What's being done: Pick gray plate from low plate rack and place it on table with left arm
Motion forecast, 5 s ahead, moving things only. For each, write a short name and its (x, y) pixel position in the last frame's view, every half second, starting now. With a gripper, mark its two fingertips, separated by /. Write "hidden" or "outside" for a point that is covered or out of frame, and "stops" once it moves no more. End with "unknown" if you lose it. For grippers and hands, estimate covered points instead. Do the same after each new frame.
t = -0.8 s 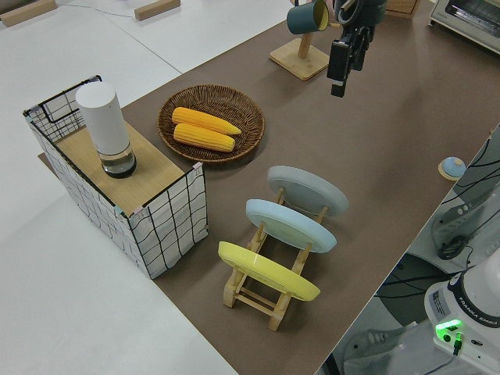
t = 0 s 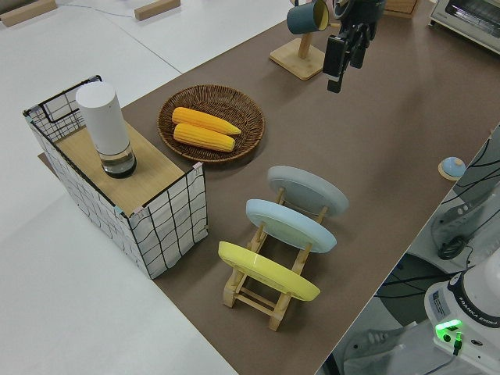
gray plate: (308, 191) (308, 191) (308, 191) (308, 191) (308, 191) (308, 191) (308, 190) (318, 177) (333, 157) (348, 144) (362, 137)
black robot gripper: (334, 91)/(355, 66) (333, 91)/(355, 67) (331, 96)/(352, 72) (319, 121)/(341, 100) (308, 149)/(330, 129) (306, 189)/(328, 168) (311, 189)/(319, 179) (318, 179)/(321, 174) (326, 165)/(330, 159) (337, 155)/(341, 149) (351, 151)/(354, 145)

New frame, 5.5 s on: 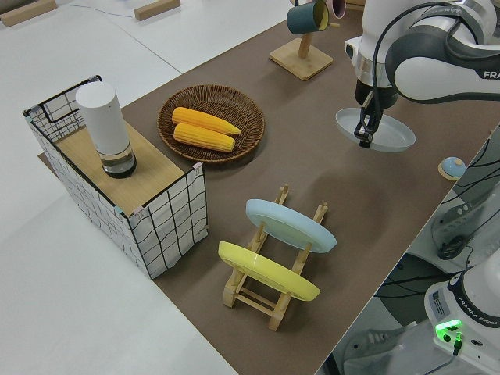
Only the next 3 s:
gray plate: (376, 130) (366, 139) (357, 148) (349, 155) stops
black robot gripper: (364, 147)/(366, 141) (353, 155)/(358, 146) (343, 164)/(350, 151) (333, 165)/(343, 149) (327, 140)/(342, 121) (321, 114)/(341, 93) (317, 98)/(340, 76)

